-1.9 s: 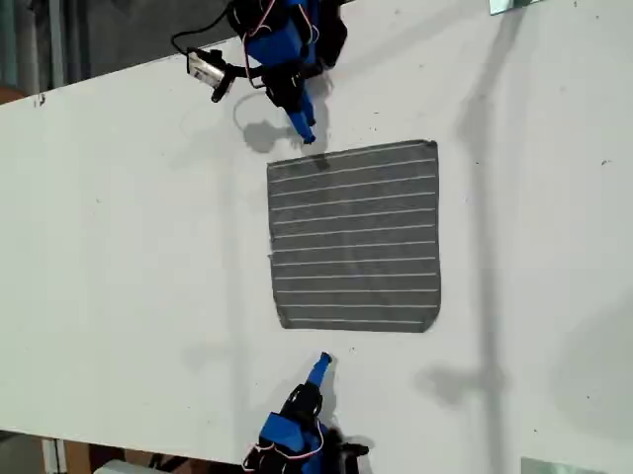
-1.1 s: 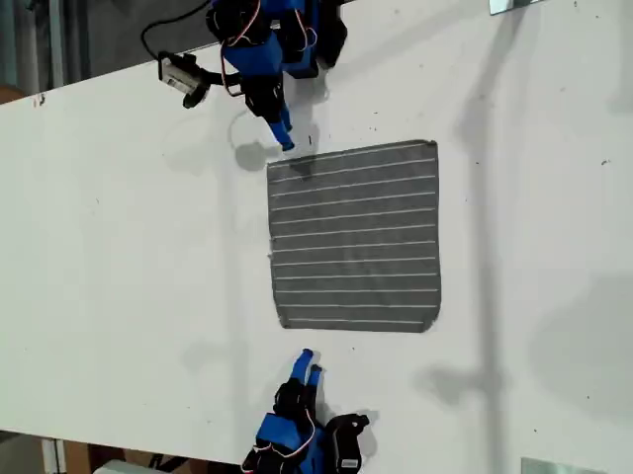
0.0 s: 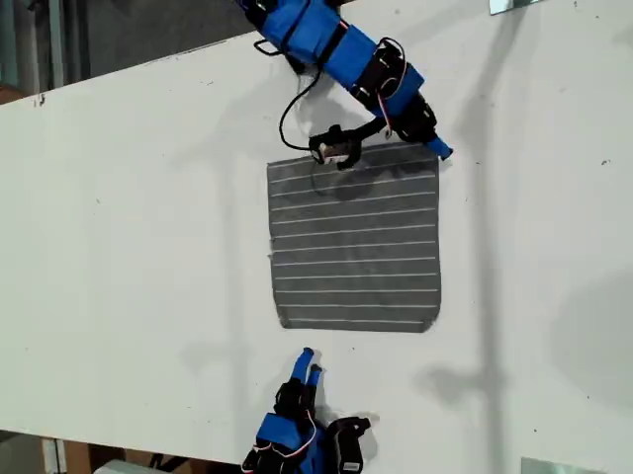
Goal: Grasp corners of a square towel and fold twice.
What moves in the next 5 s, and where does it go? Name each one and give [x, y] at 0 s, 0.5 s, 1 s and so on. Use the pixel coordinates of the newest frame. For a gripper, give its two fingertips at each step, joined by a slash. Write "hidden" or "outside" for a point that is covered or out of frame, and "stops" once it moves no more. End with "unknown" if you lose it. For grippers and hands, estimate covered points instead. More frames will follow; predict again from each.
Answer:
left gripper: [448, 155]/[434, 150] [438, 154]/[428, 151] [429, 153]/[422, 152] [419, 151]/[415, 152] [417, 151]/[414, 153] [417, 152]/[414, 154] [421, 155]/[418, 157] [422, 157]/[419, 158] [422, 157]/[419, 158] [422, 158]/[419, 159] [412, 160]/[409, 161]
right gripper: [309, 351]/[316, 367] [315, 351]/[323, 367] [320, 351]/[329, 367] [331, 351]/[339, 366] [380, 347]/[381, 372] [415, 332]/[411, 356] [422, 319]/[420, 340] [431, 306]/[428, 328] [434, 303]/[430, 325] [434, 309]/[432, 320] [429, 322]/[428, 326]

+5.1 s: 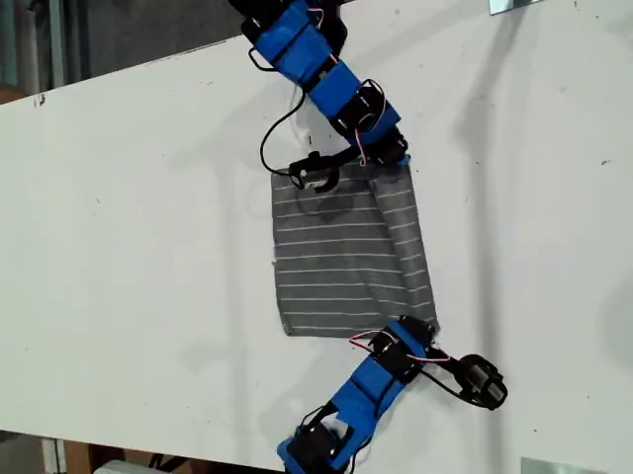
gray striped towel: [351, 252] [344, 252] [331, 252] [319, 252] [307, 252] [305, 253] stops
left gripper: [408, 161]/[405, 162] [395, 163]/[392, 164] [361, 164]/[359, 163] [324, 164]/[324, 163] [291, 165]/[292, 163] [280, 171]/[283, 167] [286, 177]/[288, 173] [306, 171]/[307, 167] [317, 174]/[315, 164] [318, 182]/[311, 160] [312, 185]/[307, 161]
right gripper: [427, 327]/[426, 330] [401, 324]/[401, 329] [366, 323]/[366, 328] [329, 323]/[330, 327] [296, 322]/[297, 327] [286, 321]/[287, 326] [283, 321]/[284, 326] [298, 323]/[299, 328] [303, 316]/[301, 332] [300, 309]/[296, 342] [295, 315]/[293, 352]

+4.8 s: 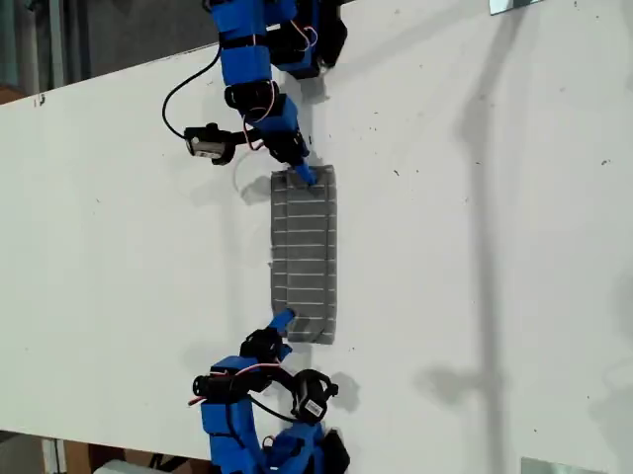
gray striped towel: [304, 256] [304, 260] [304, 264] [300, 239] [297, 215] [295, 197] [296, 194] [294, 207] [293, 219] [292, 228] [295, 228]
left gripper: [313, 183]/[307, 155] [311, 188]/[307, 170] [310, 194]/[308, 185] [305, 168]/[304, 159] [300, 142]/[300, 134] [294, 126]/[295, 119] [285, 129]/[287, 122] [283, 173]/[285, 167] [282, 218]/[282, 212] [279, 234]/[280, 229] [271, 196]/[279, 189]
right gripper: [292, 313]/[290, 350] [299, 318]/[298, 355] [306, 324]/[307, 361] [306, 337]/[312, 369] [307, 350]/[317, 376] [308, 358]/[321, 380] [311, 356]/[321, 376] stops

